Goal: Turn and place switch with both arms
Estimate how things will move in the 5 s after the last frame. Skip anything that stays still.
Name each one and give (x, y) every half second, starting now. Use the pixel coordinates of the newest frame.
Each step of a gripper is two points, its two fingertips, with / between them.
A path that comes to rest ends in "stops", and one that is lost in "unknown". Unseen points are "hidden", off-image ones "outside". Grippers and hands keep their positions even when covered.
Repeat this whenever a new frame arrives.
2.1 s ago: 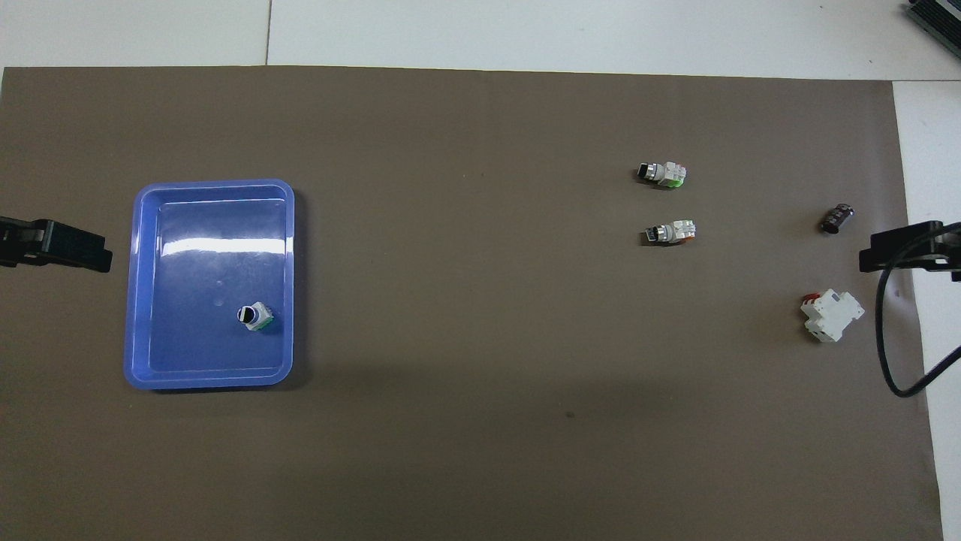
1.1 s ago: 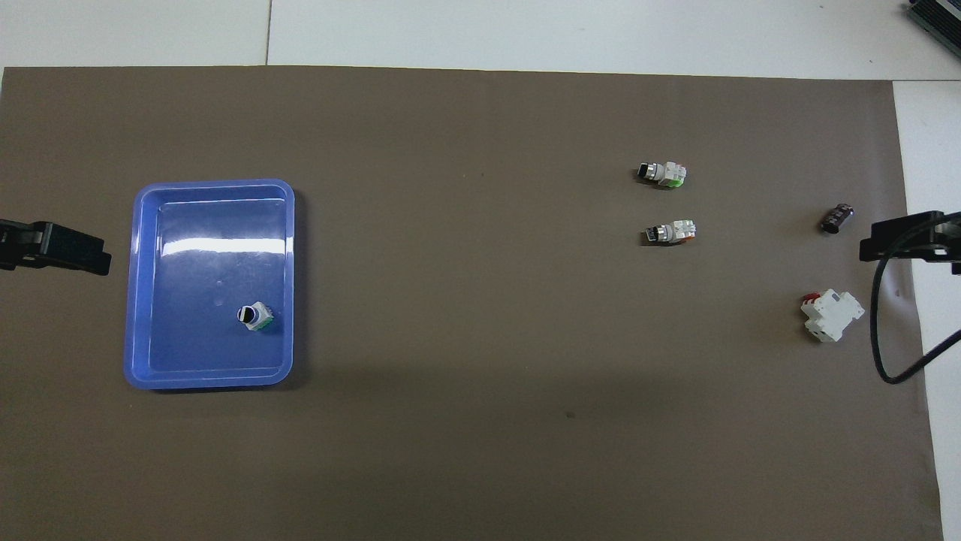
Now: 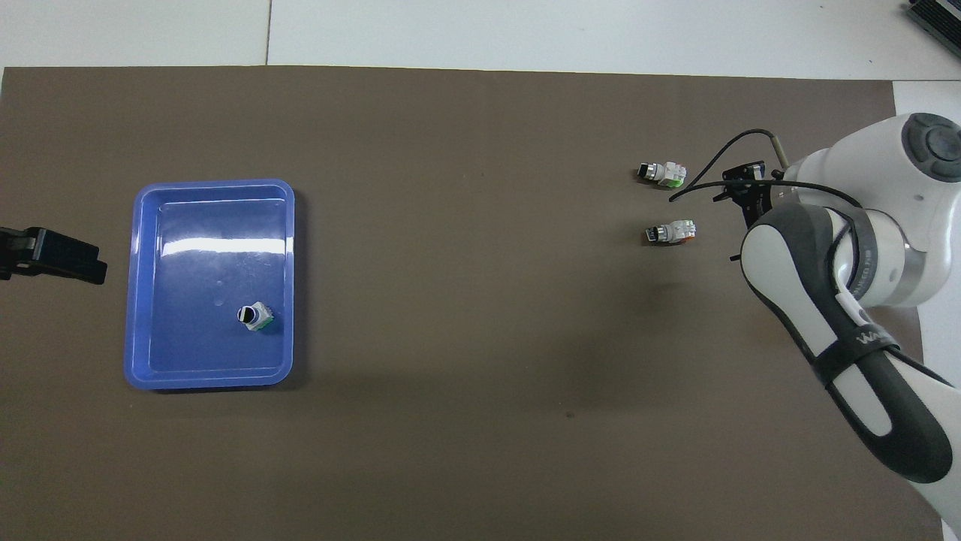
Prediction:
white rotary switch with black knob: (671, 233) (671, 233) (671, 233) (670, 236) (656, 234) (631, 232) (535, 261) (445, 241) (423, 243) (414, 249) (410, 254)
robot's left gripper: (95, 273)/(7, 269) (97, 277)/(10, 274) (98, 278)/(10, 274) (97, 278)/(10, 274) (99, 273)/(11, 269) (148, 246)/(74, 252) (255, 247)/(203, 267) (345, 267)/(299, 288) (375, 253)/(350, 271) (378, 246)/(370, 253) (381, 244)/(372, 251)
robot's right gripper: (735, 254)/(719, 199) (706, 257)/(697, 206) (683, 264)/(675, 214) (687, 262)/(681, 223) (668, 243)/(668, 225) (641, 245)/(638, 223) (538, 277)/(534, 251) (431, 263)/(433, 237) (421, 263)/(423, 236) (411, 271)/(412, 244) (412, 271)/(413, 244)

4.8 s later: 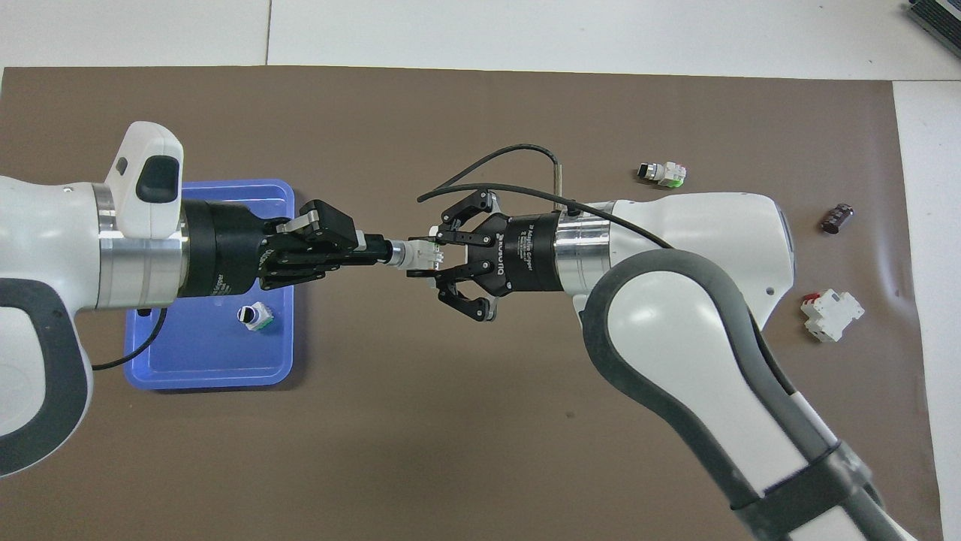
white rotary switch with black knob: (410, 254) (410, 255) (407, 258) (405, 260) (404, 261) (408, 259) (421, 245) stops
robot's left gripper: (380, 244)/(372, 251) (381, 245)/(372, 253) (374, 249)/(364, 258) (378, 252)/(369, 260) (378, 254)/(373, 259) (379, 251)/(376, 258) (394, 235)/(394, 244) (398, 228)/(400, 236) stops
robot's right gripper: (411, 271)/(412, 244) (412, 272)/(413, 245) (409, 274)/(410, 248) (407, 277)/(408, 250) (407, 278)/(408, 251) (409, 275)/(410, 249) (424, 261)/(425, 234) stops

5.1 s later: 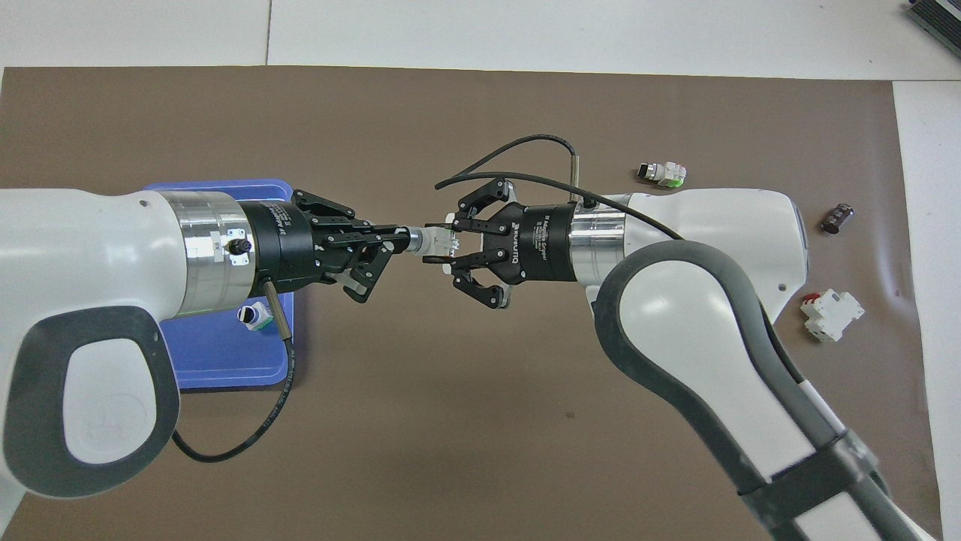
white rotary switch with black knob: (425, 240) (429, 240) (387, 238) (321, 270) (244, 296) (209, 324) stops
robot's left gripper: (395, 234)/(400, 240) (399, 236)/(404, 241) (361, 232)/(366, 237) (300, 265)/(304, 270) (226, 295)/(228, 301) (187, 320)/(189, 326) (195, 318)/(197, 324) (193, 306)/(200, 338) (184, 279)/(188, 339) (178, 245)/(172, 309) (184, 227)/(155, 290)
robot's right gripper: (426, 258)/(428, 231) (440, 301)/(433, 230) (559, 336)/(526, 259) (767, 289)/(704, 249) (884, 252)/(802, 240) (899, 257)/(818, 243) (889, 259)/(808, 247) (882, 260)/(801, 250) stops

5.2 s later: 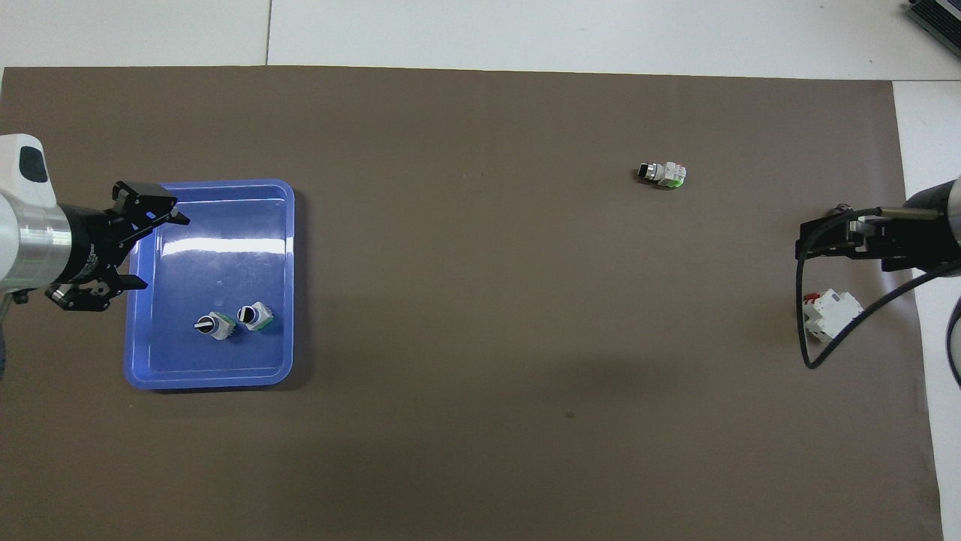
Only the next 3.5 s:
robot's left gripper: (179, 219)/(140, 278) (156, 226)/(88, 258) (152, 231)/(72, 241) (114, 237)/(23, 233) (96, 269)/(3, 267) (79, 269)/outside (83, 261)/outside (94, 275)/(4, 268)

